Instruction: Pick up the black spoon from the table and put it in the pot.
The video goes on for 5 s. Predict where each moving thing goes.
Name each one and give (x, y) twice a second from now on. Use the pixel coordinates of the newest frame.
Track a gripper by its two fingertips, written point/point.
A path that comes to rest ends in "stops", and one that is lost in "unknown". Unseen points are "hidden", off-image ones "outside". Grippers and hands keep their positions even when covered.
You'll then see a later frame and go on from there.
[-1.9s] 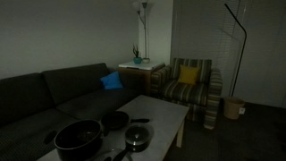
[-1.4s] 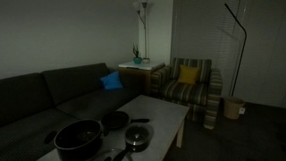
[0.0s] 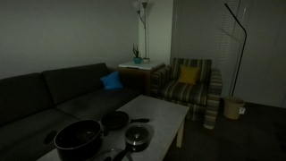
gripper: outside outside outside outside outside outside (18, 94)/outside (19, 96)/outside (31, 108)/outside (33, 112)/outside (40, 116)/(9, 128)

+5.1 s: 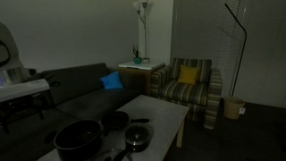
gripper: (42, 118)/(11, 130) (47, 130)/(20, 142) (48, 132)/(22, 144) (39, 147)/outside (33, 159)/outside outside outside outside outside outside outside

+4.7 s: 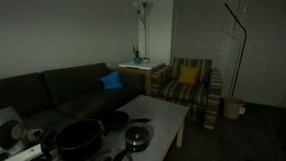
gripper: outside outside outside outside outside outside outside outside (38, 138)/(35, 140) (35, 116)/(33, 118) (31, 119)/(29, 120)

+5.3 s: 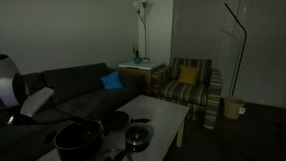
black spoon: (61, 121) (62, 125) (62, 126) (64, 125) (66, 124) (68, 129) (71, 136) (71, 137) stops
gripper: (30, 121)/(29, 123) (32, 123)/(30, 125) (27, 129)/(25, 131) (35, 128)/(33, 130) (36, 121)/(35, 123) (41, 122)/(40, 124) (53, 129)/(51, 130) (53, 130)/(45, 137) (56, 122)/(41, 134) (58, 116)/(42, 126) (57, 116)/(41, 126)

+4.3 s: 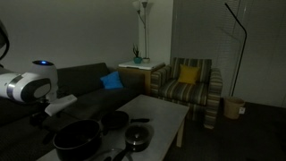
black spoon: (69, 137) (69, 137) (69, 137) (69, 137) (69, 137) (69, 137) (69, 137) (70, 137) (71, 135) (73, 132) (73, 127)
gripper: (58, 118)/(43, 128) (57, 116)/(41, 126) (57, 116)/(41, 126) (57, 116)/(41, 126) (57, 116)/(41, 127) (60, 119)/(45, 129) (65, 122)/(50, 132) (63, 125)/(56, 131) (60, 127)/(58, 128) (59, 126)/(58, 127) (59, 121)/(58, 122)

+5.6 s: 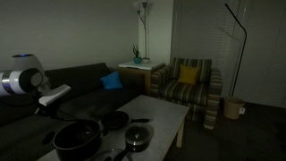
black spoon: (72, 123) (70, 131) (56, 147) (41, 159) hidden hidden hidden hidden hidden hidden hidden
gripper: (56, 116)/(55, 118) (51, 123)/(49, 124) (34, 136)/(32, 137) (21, 149)/(17, 151) (18, 157)/(15, 159) outside outside outside outside (50, 149)/outside (51, 136)/(31, 148)

